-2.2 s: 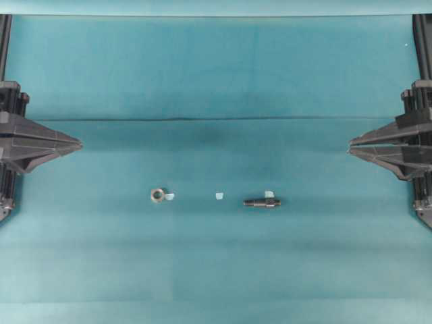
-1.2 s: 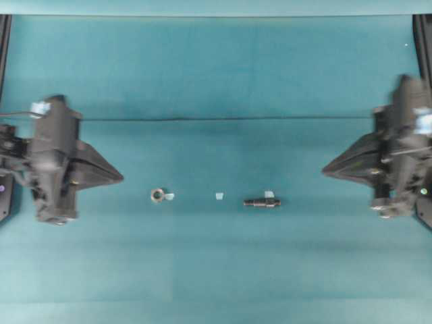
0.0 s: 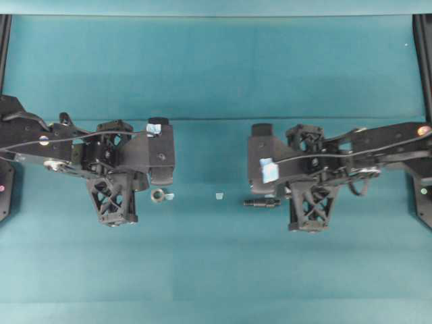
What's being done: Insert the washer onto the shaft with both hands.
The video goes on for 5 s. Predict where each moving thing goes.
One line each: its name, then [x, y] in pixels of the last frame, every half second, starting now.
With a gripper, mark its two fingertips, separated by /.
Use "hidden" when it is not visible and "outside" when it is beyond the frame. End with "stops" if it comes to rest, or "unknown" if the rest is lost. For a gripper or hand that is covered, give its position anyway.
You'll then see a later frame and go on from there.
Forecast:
robot's left gripper: [150, 185]/[150, 186] [148, 191]/[148, 192] [149, 167]/[148, 207] [161, 170]/[160, 209] [161, 175]/[160, 213] stops
robot's right gripper: [275, 190]/[275, 190] [268, 197]/[268, 187] [268, 214]/[266, 168] [268, 215]/[267, 170] [273, 218]/[271, 174] [273, 219]/[271, 177] [270, 221]/[269, 179] [270, 222]/[269, 180] [268, 222]/[267, 180] stops

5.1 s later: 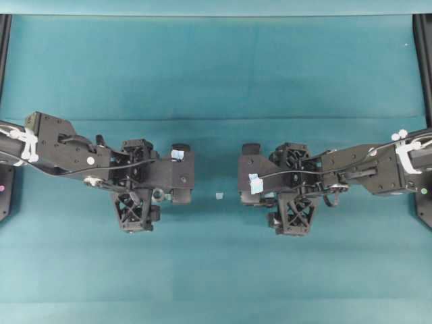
robot's left gripper: [161, 178]/[161, 215] [161, 178]/[161, 215] [162, 178]/[162, 215] [163, 178]/[163, 215] [163, 178]/[163, 215] [163, 188]/[163, 204] [164, 189]/[163, 204] [164, 189]/[163, 204] [164, 189]/[163, 204] [168, 188]/[167, 204] [172, 184]/[171, 200]
robot's right gripper: [268, 219]/[268, 179] [268, 219]/[268, 179] [269, 220]/[270, 180] [270, 220]/[271, 181] [270, 220]/[271, 181] [271, 212]/[272, 188] [271, 203]/[271, 199] [271, 204]/[271, 200] [271, 205]/[271, 201] [269, 205]/[269, 202] [262, 206]/[262, 202]

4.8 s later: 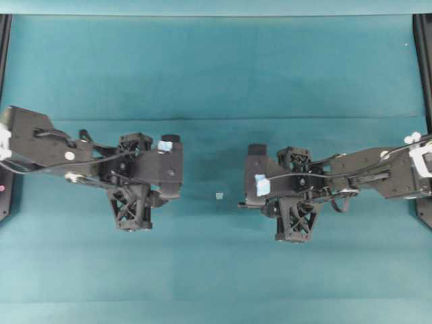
silver metal washer: hidden [175, 194] [185, 193] [192, 194] [199, 195] [206, 195] [212, 196] [216, 199] [219, 202] [223, 202] [227, 203]
dark metal shaft: [257, 205] [259, 203] [258, 209] [260, 208] [256, 208] [251, 208] [248, 209] [245, 207] [242, 205] stops
robot's left gripper: [169, 184]/[169, 200] [179, 184]/[178, 201] [186, 184]/[186, 201] [194, 184]/[194, 201] [198, 186]/[199, 202] [204, 185]/[204, 202] [214, 187]/[214, 204] [218, 190]/[218, 207] [221, 193]/[221, 210] [224, 194]/[225, 211] [230, 195]/[230, 211]
robot's right gripper: [264, 207]/[264, 203] [266, 207]/[267, 203] [266, 213]/[266, 209] [268, 212]/[268, 208] [265, 212]/[265, 208] [257, 213]/[257, 209] [255, 212]/[255, 208] [253, 212]/[253, 208] [249, 209]/[249, 206] stops

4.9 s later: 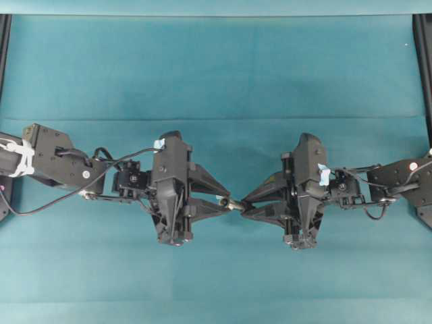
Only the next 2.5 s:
silver metal washer: [225, 202] [236, 204] [241, 206] [241, 208] stops
dark metal shaft: [238, 205] [244, 207] [247, 208] [246, 209] [235, 209] [236, 209]
robot's left gripper: [229, 195]/[229, 212] [233, 195]/[234, 212] [241, 200]/[241, 217] [238, 202]/[238, 219] stops

